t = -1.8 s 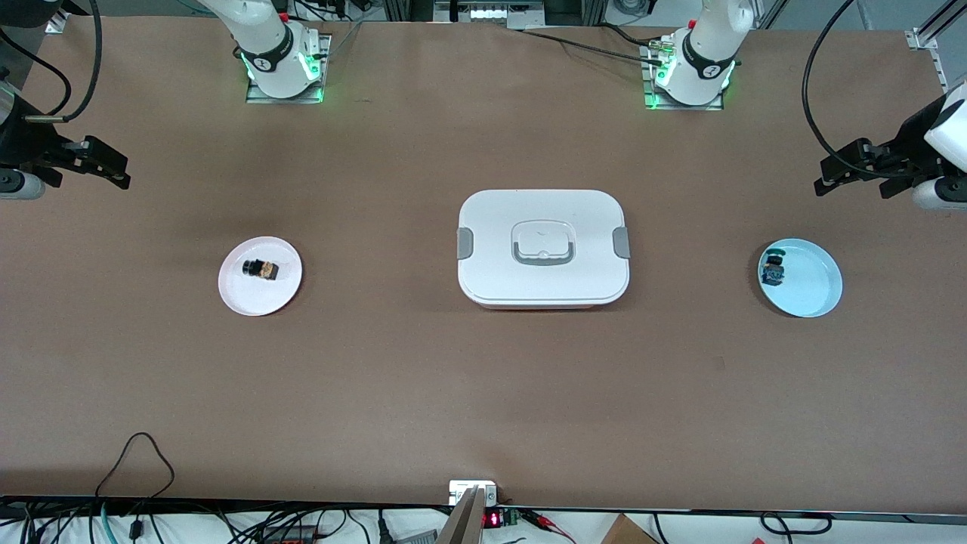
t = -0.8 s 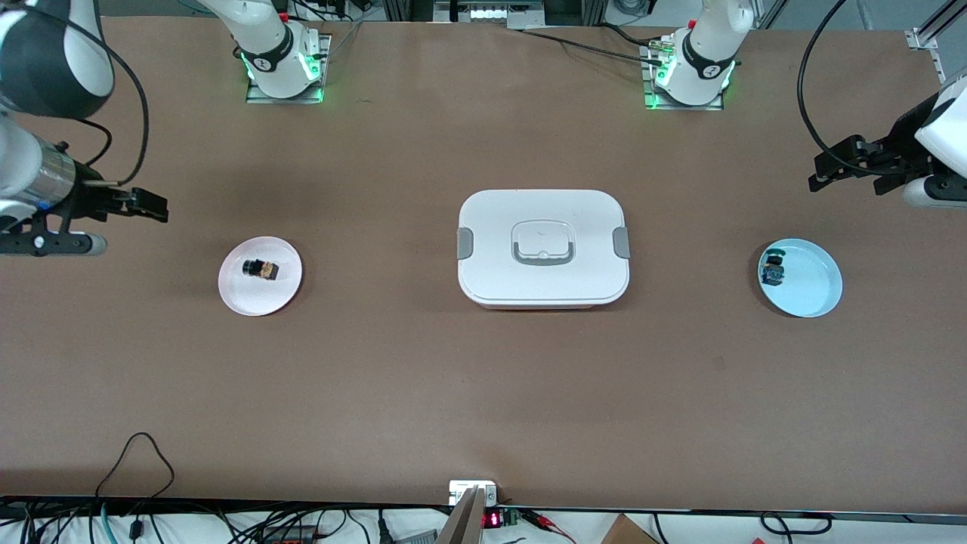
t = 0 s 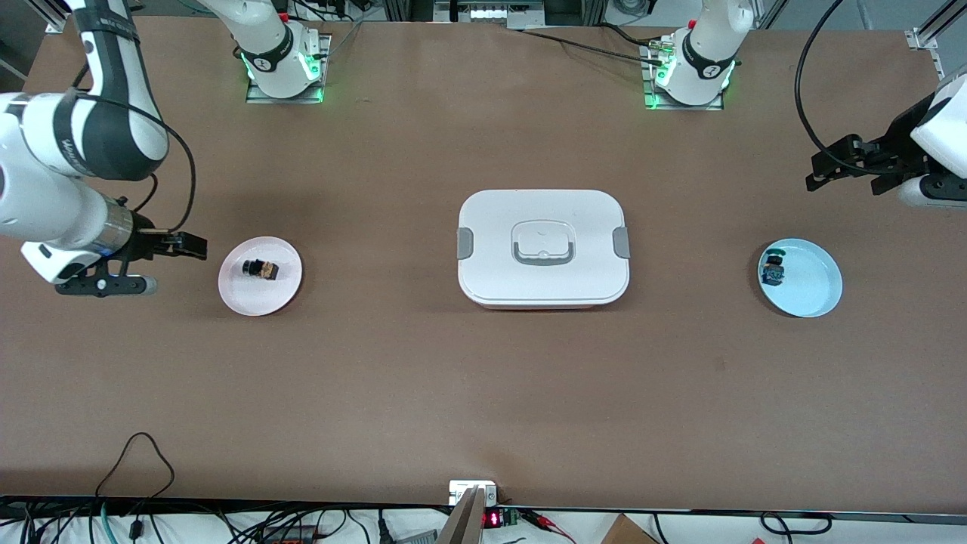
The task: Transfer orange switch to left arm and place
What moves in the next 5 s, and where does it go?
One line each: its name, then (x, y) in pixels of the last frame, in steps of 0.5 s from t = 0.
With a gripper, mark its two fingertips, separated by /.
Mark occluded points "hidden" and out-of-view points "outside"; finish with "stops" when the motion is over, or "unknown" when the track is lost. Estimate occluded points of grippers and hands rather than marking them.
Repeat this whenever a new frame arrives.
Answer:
robot's left gripper: (809, 185)/(869, 189) (796, 184)/(860, 190) (774, 198)/(835, 203) (776, 204)/(838, 211) (788, 171)/(852, 178) (742, 134)/(789, 148) (708, 125)/(731, 144) (695, 141)/(705, 155) (694, 140)/(701, 155) (696, 136)/(700, 151) (681, 134)/(682, 148)
robot's right gripper: (154, 255)/(202, 255) (187, 259)/(231, 259) (204, 258)/(246, 261) (215, 263)/(255, 267) (233, 266)/(272, 270) (236, 266)/(274, 271) (237, 266)/(275, 270) (236, 265)/(274, 270) (240, 265)/(273, 270) (240, 271)/(269, 274) (225, 276)/(255, 280)

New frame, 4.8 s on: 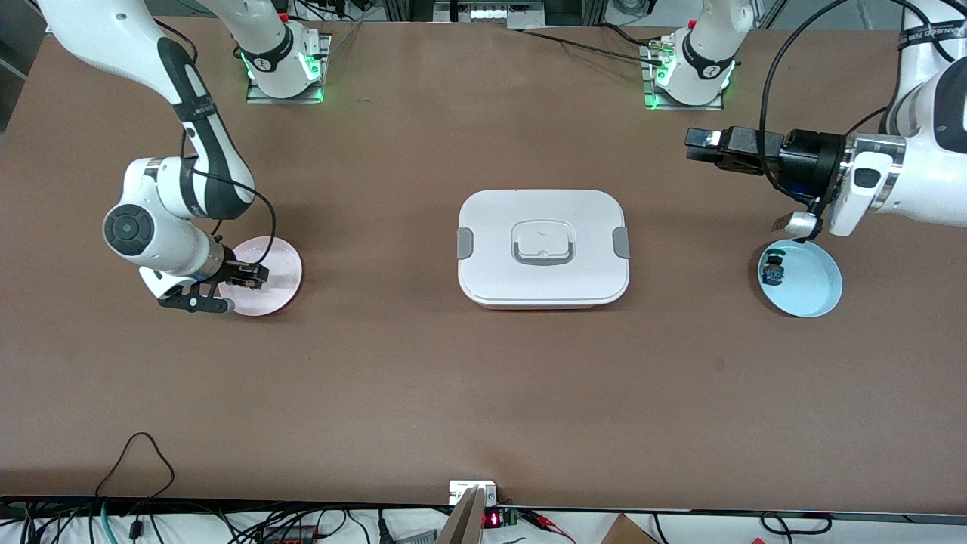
orange and black switch: (252, 274) (243, 277) (255, 281) (320, 257) (397, 220) (438, 196) (466, 178) (478, 171) (482, 168) (484, 169) (500, 175)
robot's left gripper: (685, 136)/(686, 150) (673, 134)/(675, 148) (652, 135)/(655, 148) (618, 152)/(618, 155) (563, 172)/(569, 164) (516, 186)/(524, 177) (483, 183)/(488, 177) (482, 187)/(486, 180) (474, 185)/(476, 181) (474, 185)/(477, 181) (487, 194)/(488, 190)
robot's right gripper: (229, 275)/(259, 279) (218, 282)/(251, 282) (234, 287)/(266, 278) (306, 275)/(331, 246) (396, 244)/(406, 202) (447, 217)/(450, 170) (478, 199)/(479, 151) (488, 192)/(489, 145) (491, 189)/(491, 142) (491, 189)/(491, 142) (489, 194)/(489, 131)

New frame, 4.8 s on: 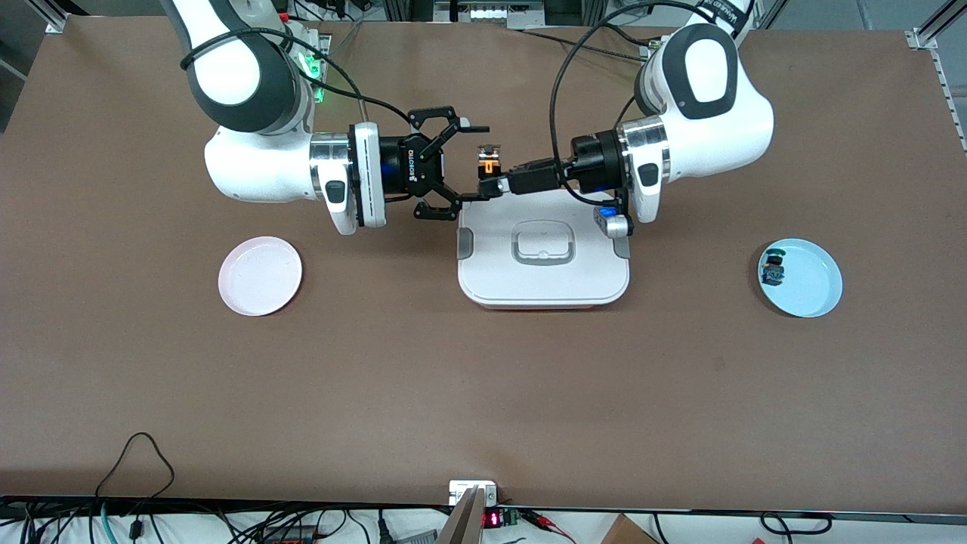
orange and black switch: (488, 172) (520, 181) (657, 183) (759, 200) (800, 238) (829, 268) (825, 274) (821, 280) stops
robot's left gripper: (481, 190)/(483, 186) (507, 197)/(510, 195) (660, 201)/(667, 199) (775, 207)/(793, 206) (821, 259)/(841, 261) (816, 281)/(836, 284) (809, 289)/(830, 293) (820, 287)/(871, 296) (822, 284)/(880, 297) (796, 269)/(854, 286) (792, 211)/(854, 221)
robot's right gripper: (490, 193)/(490, 133) (489, 194)/(489, 130) (462, 214)/(465, 151) (416, 240)/(425, 187) (381, 242)/(402, 206) (299, 238)/(340, 223) (197, 224)/(250, 220) (82, 223)/(139, 229) (72, 208)/(130, 215) (72, 199)/(131, 200) (75, 200)/(133, 201)

